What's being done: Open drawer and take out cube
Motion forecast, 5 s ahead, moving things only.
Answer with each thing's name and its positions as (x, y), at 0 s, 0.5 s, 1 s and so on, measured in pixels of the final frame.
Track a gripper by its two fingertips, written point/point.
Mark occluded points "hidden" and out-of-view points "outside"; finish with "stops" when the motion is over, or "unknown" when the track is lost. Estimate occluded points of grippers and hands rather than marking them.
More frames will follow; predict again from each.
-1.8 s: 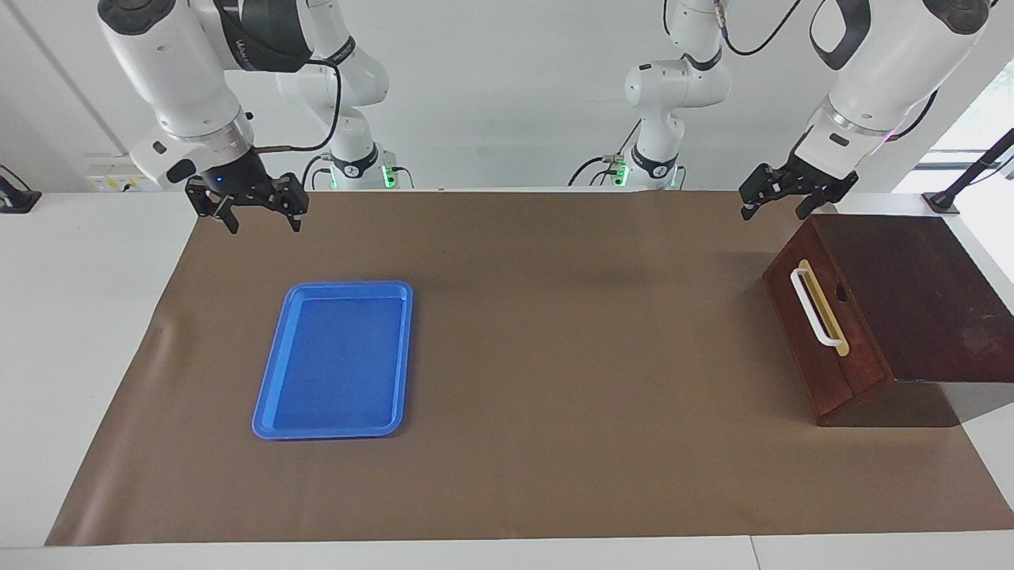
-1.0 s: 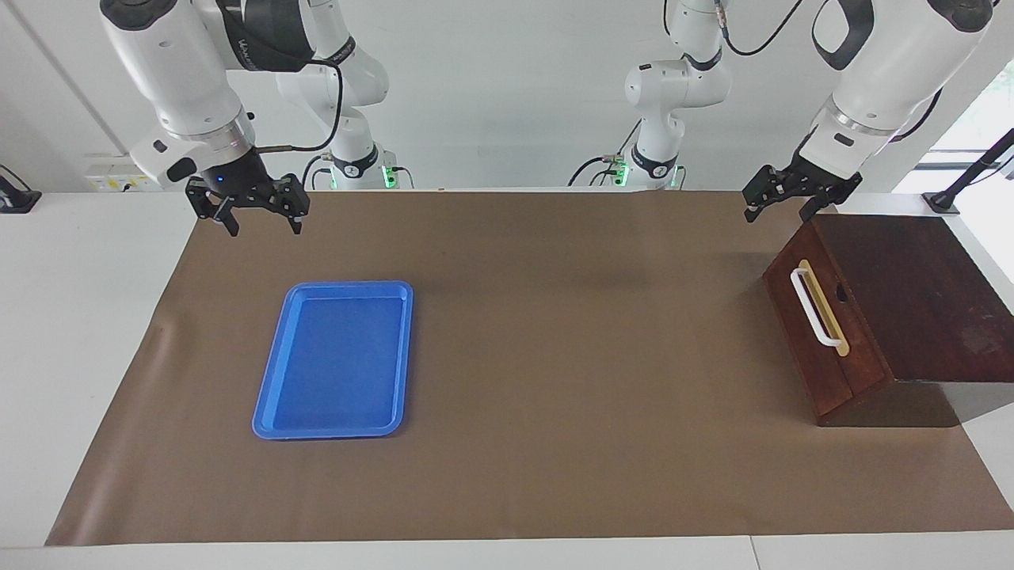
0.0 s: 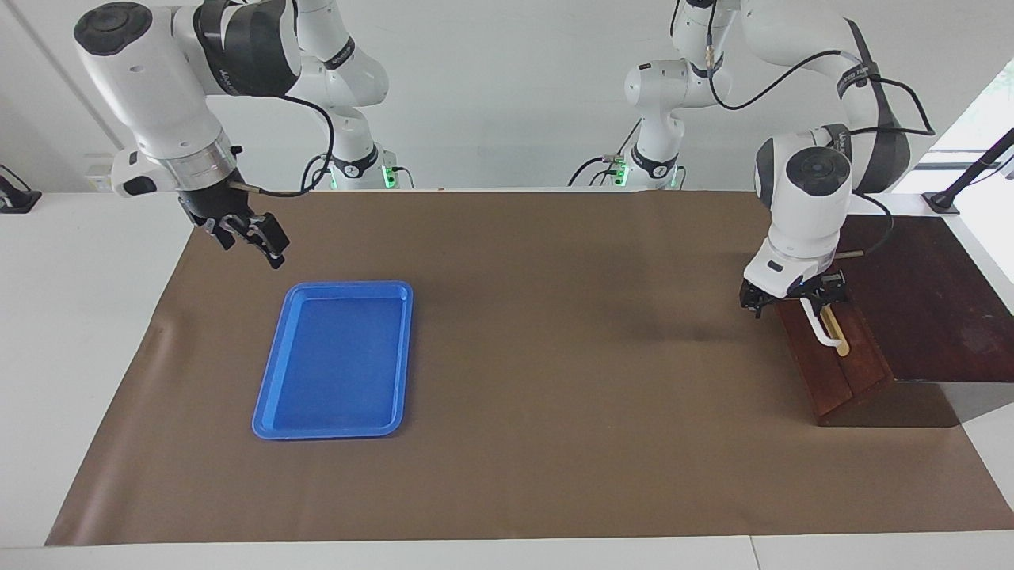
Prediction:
wooden drawer with white handle: (884, 315) (884, 315) (883, 315) (847, 315) (826, 315) (806, 315) stops
yellow cube: hidden hidden hidden (813, 302) (805, 302) (787, 302) stops
robot's left gripper: (761, 314)/(816, 311) (770, 319)/(824, 316) (765, 326)/(817, 323) (715, 333)/(764, 326) (700, 332)/(749, 326) (676, 331)/(725, 325) (678, 328)/(726, 321) (708, 308)/(755, 291) (812, 312)/(824, 275) (803, 323)/(794, 283) (807, 321)/(794, 282)
robot's right gripper: (230, 246)/(276, 263) (256, 248)/(283, 279) (295, 248)/(303, 287) (347, 253)/(355, 297) (440, 288)/(448, 333) (460, 305)/(467, 349) (463, 305)/(472, 348) (459, 306)/(465, 347) (469, 303)/(474, 344) (464, 309)/(468, 348) (463, 308)/(466, 348)

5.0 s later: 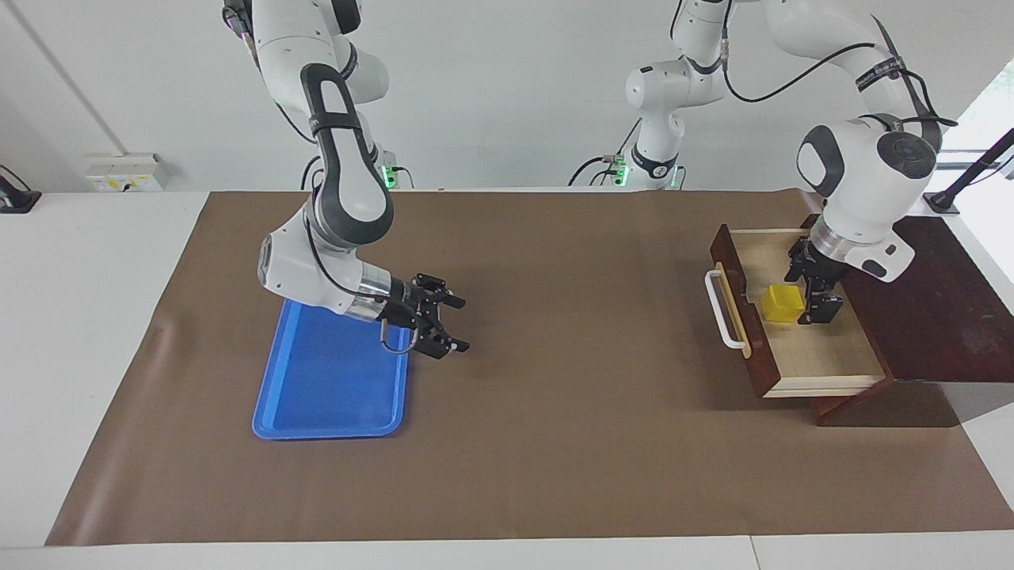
yellow cube: (781, 302) (781, 302) (782, 297) (684, 293) (599, 292) (562, 297) stops
robot's left gripper: (806, 321)/(793, 282) (796, 321)/(786, 291) (801, 313)/(793, 289) (701, 308)/(691, 283) (615, 308)/(604, 284) (570, 311)/(562, 289) stops
robot's right gripper: (463, 307)/(467, 347) (477, 294)/(483, 334) (479, 293)/(485, 333) (478, 294)/(483, 334) (479, 293)/(484, 333) (500, 289)/(505, 330) (519, 284)/(524, 324) (531, 278)/(538, 317) (538, 276)/(546, 315) (541, 276)/(550, 314) (544, 280)/(553, 317)

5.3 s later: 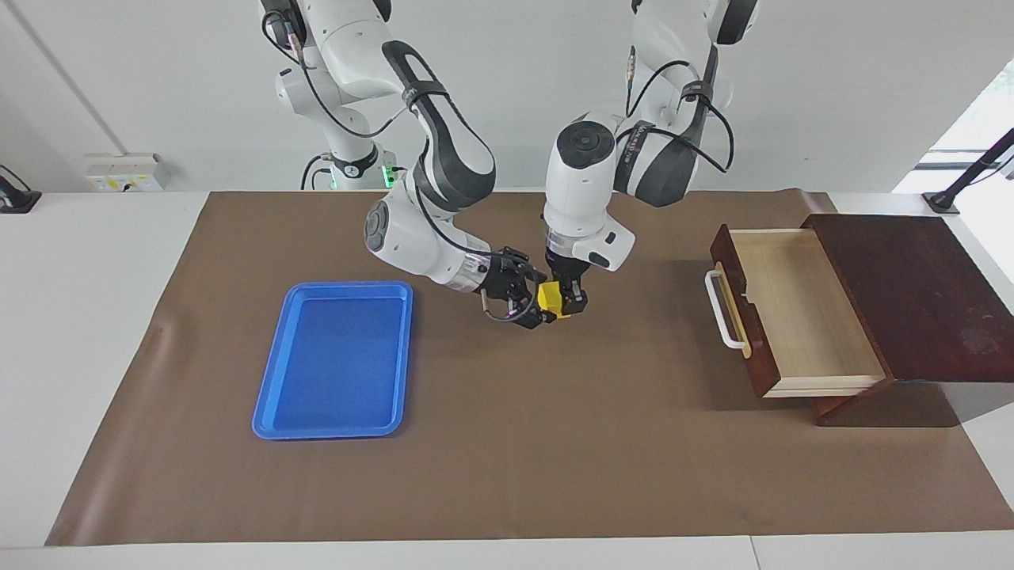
wooden drawer with white handle: (800, 315) (800, 315) (800, 315) (800, 315) (804, 315) (837, 315) (885, 315) stops
yellow cube: (553, 299) (551, 298) (553, 301) (536, 309) (408, 346) (344, 344) (341, 340) stops
robot's left gripper: (567, 312)/(559, 290) (565, 312)/(558, 289) (581, 320)/(567, 284) (673, 343)/(655, 301) (751, 350)/(736, 306) (789, 346)/(775, 303) (850, 341)/(834, 299) (819, 338)/(812, 295) (774, 269)/(793, 235) (747, 237)/(789, 218) (734, 221)/(780, 210)
robot's right gripper: (545, 282)/(553, 318) (548, 292)/(553, 315) (547, 294)/(552, 317) (538, 302)/(542, 325) (417, 339)/(413, 365) (346, 338)/(341, 361) (343, 333)/(339, 356) (344, 327)/(340, 353) (319, 286)/(322, 320) (295, 225)/(325, 248) (264, 201)/(315, 205)

